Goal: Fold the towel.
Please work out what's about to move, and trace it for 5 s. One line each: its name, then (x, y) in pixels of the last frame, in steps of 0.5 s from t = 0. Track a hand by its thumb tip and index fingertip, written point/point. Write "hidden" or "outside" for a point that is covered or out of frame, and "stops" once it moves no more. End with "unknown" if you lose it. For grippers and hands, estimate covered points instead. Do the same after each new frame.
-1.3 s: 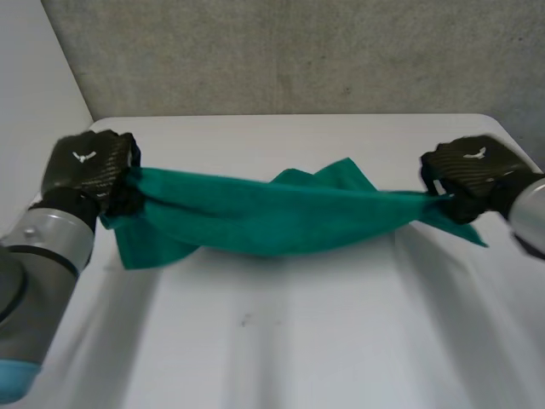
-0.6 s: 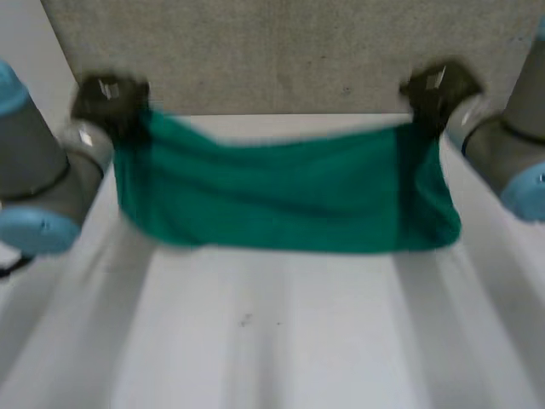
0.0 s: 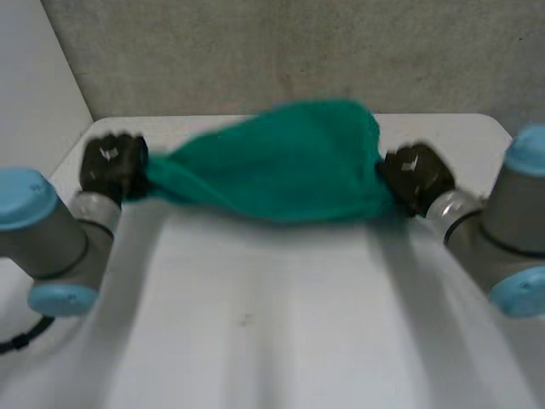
green towel: (277, 167) (278, 216) (269, 222) (269, 221) (269, 220) (269, 219) (274, 218) (285, 237) (287, 238) (286, 236) (286, 233)
left hand: (144, 184)/(143, 165) (142, 243)/(146, 219) (174, 262)/(181, 236) (179, 263)/(185, 238) (185, 263)/(190, 239) (191, 263)/(195, 241) (157, 238)/(163, 215) (165, 280)/(169, 255) (173, 284)/(174, 262) (165, 265)/(167, 245) (161, 260)/(162, 242)
right hand: (399, 204)/(384, 178) (390, 248)/(376, 224) (391, 256)/(376, 233) (391, 256)/(376, 232) (392, 256)/(377, 232) (393, 256)/(377, 232) (413, 232)/(394, 207) (402, 274)/(383, 252) (411, 277)/(393, 254) (416, 280)/(403, 257) (440, 277)/(431, 255)

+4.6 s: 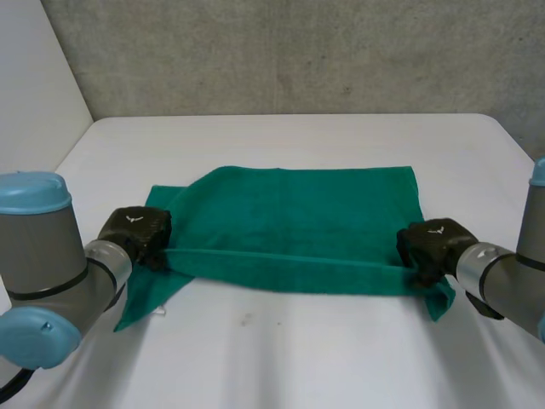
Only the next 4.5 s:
green towel: (285, 236) (286, 233) (272, 154) (269, 186) (274, 203) (282, 172) (281, 101) (279, 30) (292, 150) (304, 270)
left hand: (163, 262)/(165, 241) (161, 260)/(162, 242) (140, 111)/(142, 91) (150, 188)/(152, 168) (149, 237)/(151, 217) (138, 240)/(141, 220) outside outside outside (113, 309)/(132, 281)
right hand: (417, 280)/(405, 257) (445, 276)/(437, 254) (435, 105)/(425, 82) (416, 192)/(404, 170) (420, 243)/(408, 222) (443, 243)/(433, 222) outside outside outside (506, 303)/(483, 281)

